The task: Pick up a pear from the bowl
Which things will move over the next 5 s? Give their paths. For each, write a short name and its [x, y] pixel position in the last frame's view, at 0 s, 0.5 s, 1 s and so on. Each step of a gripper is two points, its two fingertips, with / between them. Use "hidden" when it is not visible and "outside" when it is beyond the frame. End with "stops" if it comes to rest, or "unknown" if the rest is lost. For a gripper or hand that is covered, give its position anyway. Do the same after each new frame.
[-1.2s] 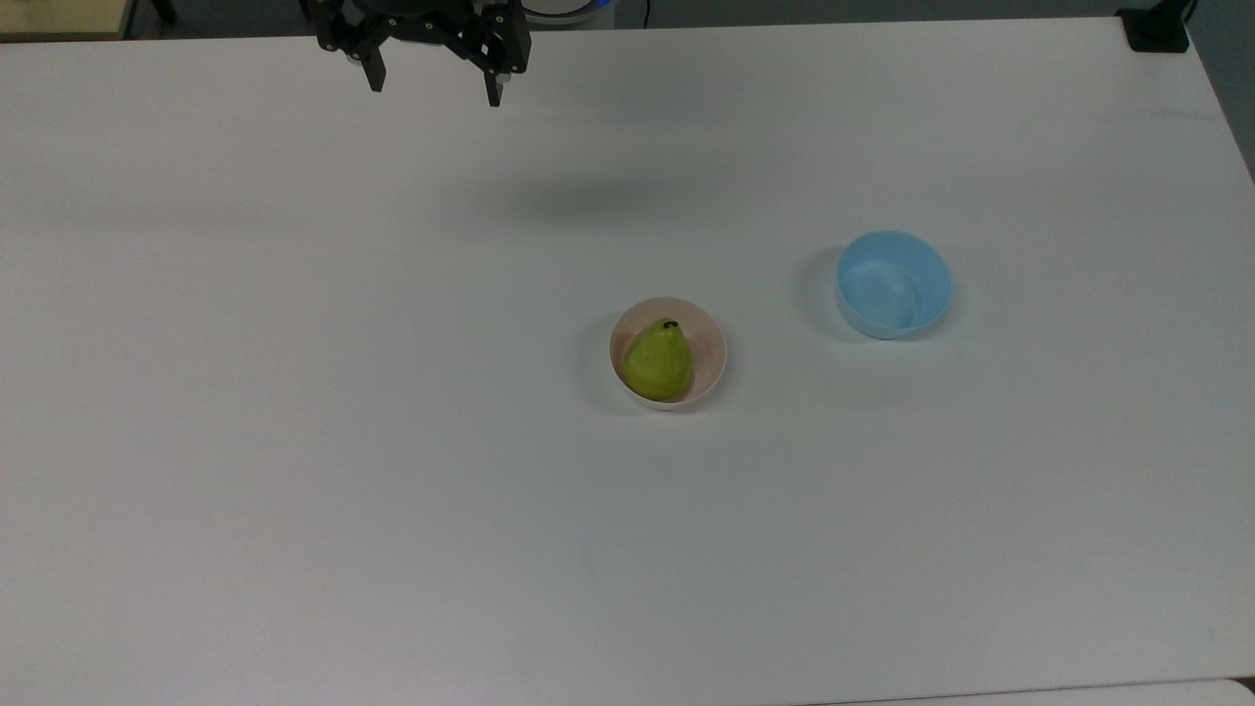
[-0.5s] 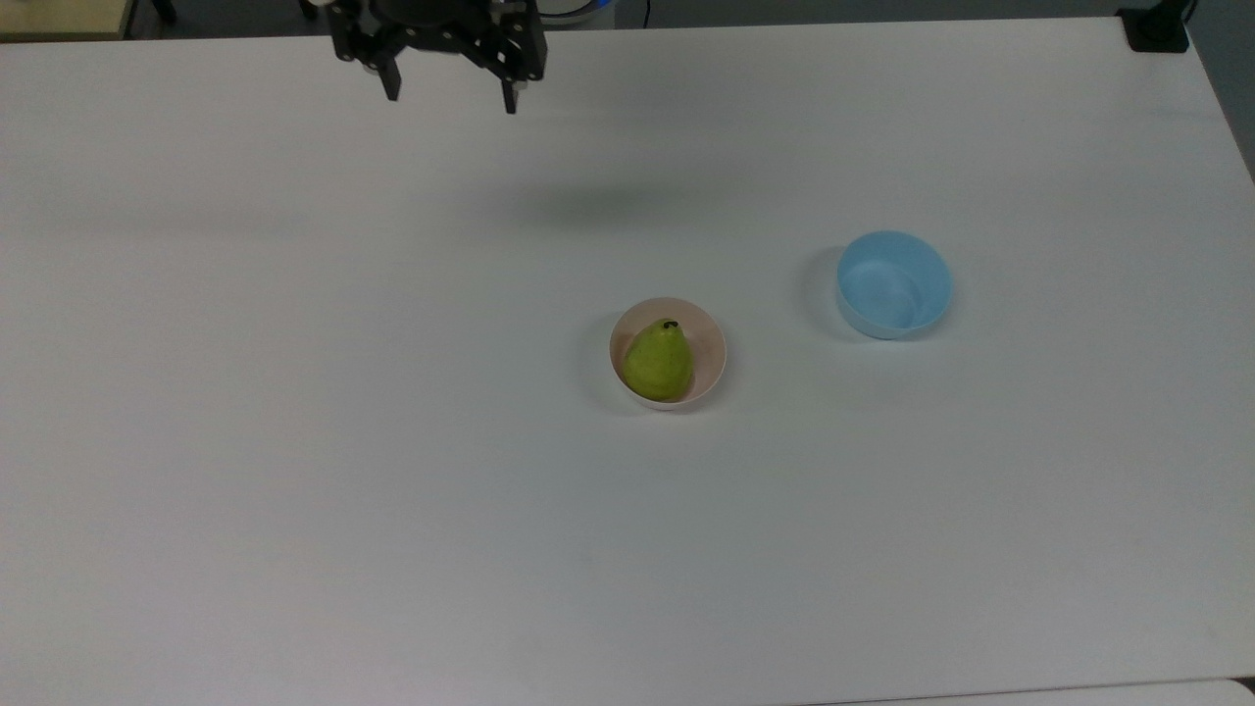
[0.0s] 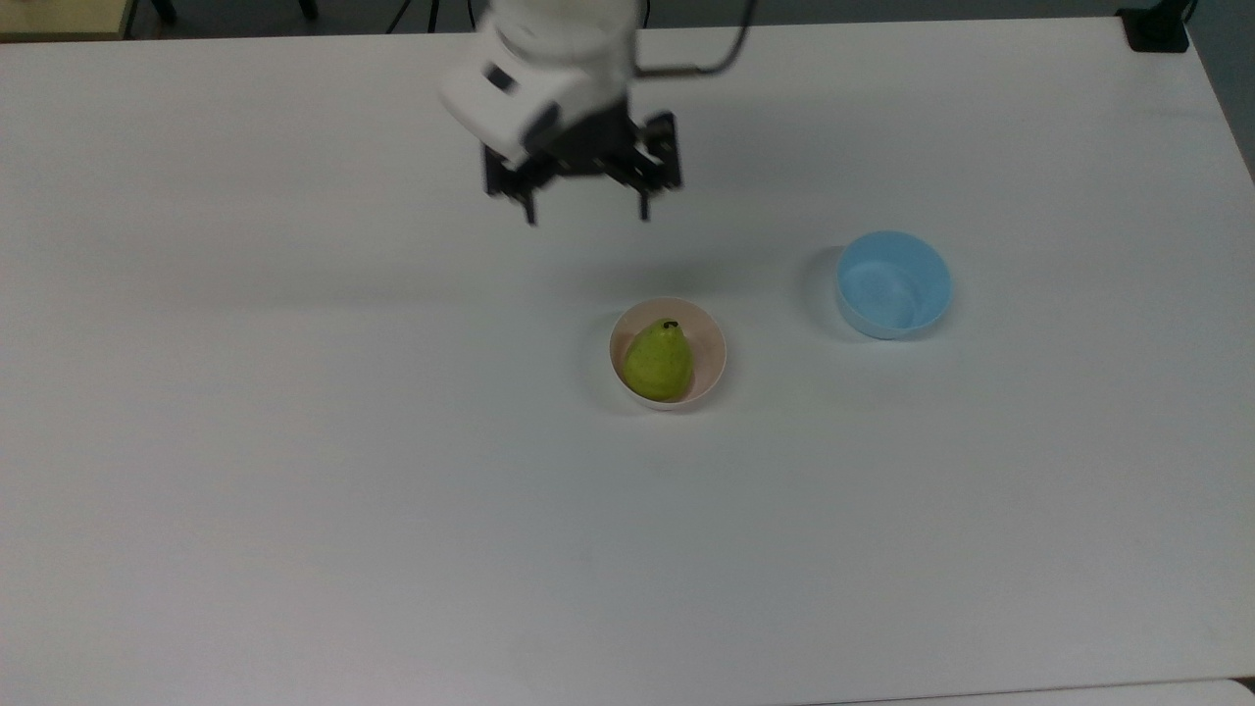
green pear: [659, 361] [659, 361] [659, 361] [659, 361] [658, 350] [582, 290] [430, 266] [448, 331] [454, 344] stops
gripper: [538, 217]/[640, 213] [603, 309]/[694, 300] [629, 338]/[706, 329] [632, 357]/[690, 350] [636, 357]/[695, 350] [568, 273]/[638, 270] [378, 244]/[449, 243] [419, 326]/[480, 323] [421, 336]/[490, 331] [408, 328]/[500, 328] [381, 201]/[484, 209]

